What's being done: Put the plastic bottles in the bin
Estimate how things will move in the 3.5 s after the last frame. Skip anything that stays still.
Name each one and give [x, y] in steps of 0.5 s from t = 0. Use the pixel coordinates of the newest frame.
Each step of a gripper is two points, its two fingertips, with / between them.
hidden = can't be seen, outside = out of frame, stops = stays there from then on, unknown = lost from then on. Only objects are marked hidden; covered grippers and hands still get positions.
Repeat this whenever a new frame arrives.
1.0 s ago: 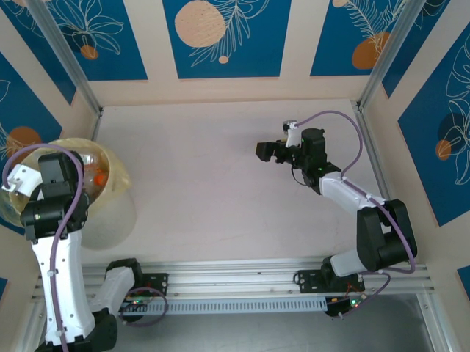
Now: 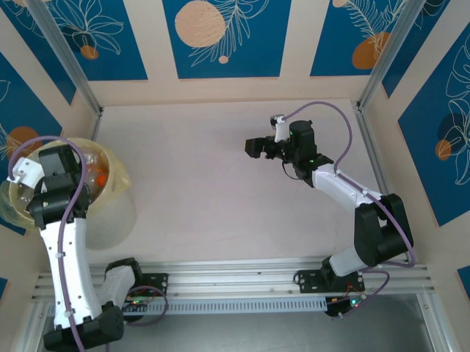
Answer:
robot's left gripper: [40, 201]/[59, 170] [53, 174]/[69, 143] [126, 120]/[151, 107] [154, 129]/[181, 130] [158, 156]/[182, 163] [151, 165]/[175, 172] [144, 170]/[168, 173] [136, 168]/[162, 169]
robot's right gripper: [246, 142]/[266, 138] [250, 140]/[271, 135] [260, 140]/[283, 136] [279, 142]/[305, 142] [300, 158]/[324, 158] [293, 170]/[316, 167] [296, 161]/[319, 159] [296, 163]/[319, 161]

